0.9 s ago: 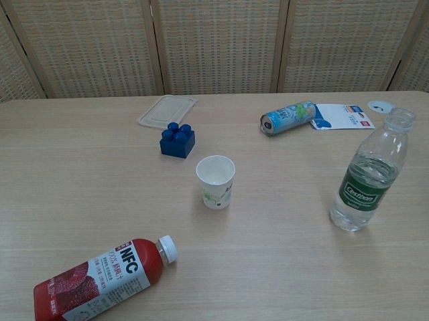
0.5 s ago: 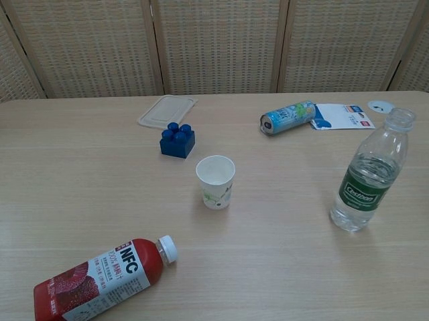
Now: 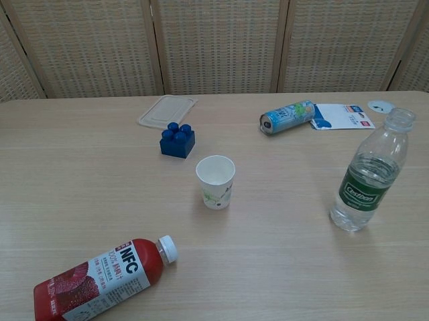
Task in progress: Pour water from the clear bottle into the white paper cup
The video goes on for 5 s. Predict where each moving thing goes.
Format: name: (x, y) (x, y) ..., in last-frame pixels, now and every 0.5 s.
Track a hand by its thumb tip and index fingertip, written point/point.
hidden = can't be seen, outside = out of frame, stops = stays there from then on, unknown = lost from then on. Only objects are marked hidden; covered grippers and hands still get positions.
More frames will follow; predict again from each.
clear water bottle with green label: (371, 173) (371, 173) (371, 173) (368, 172) (357, 175) (352, 165) (347, 141) (327, 130) (311, 134) (293, 134) (288, 136)
five-fingered robot hand: outside outside (418, 215)/(397, 145) (363, 199)/(342, 140) (340, 208)/(323, 150) (333, 193)/(321, 166) (331, 169)/(325, 139) (322, 156)/(312, 123) (312, 158)/(300, 124) (298, 158)/(285, 125) (298, 159)/(282, 127)

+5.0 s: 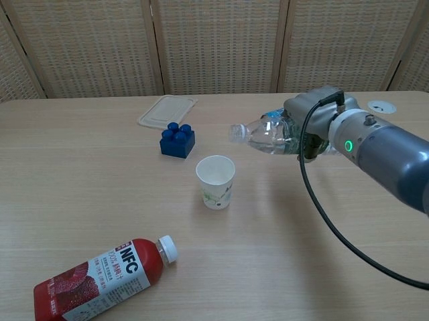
clear water bottle with green label: (288, 136) (285, 136) (284, 135) (284, 125) (303, 108) (314, 125) (315, 136) (322, 140) (325, 143) (329, 144) (332, 144)
five-fingered robot hand: (298, 159)/(282, 127) (300, 157)/(280, 128) (298, 156)/(280, 127) (283, 149)/(277, 116) (284, 134)/(286, 108) (290, 148)/(291, 131) (292, 159)/(293, 142) (299, 161)/(300, 145) (303, 166)/(303, 130) (321, 169)/(319, 122) (364, 173)/(352, 117)

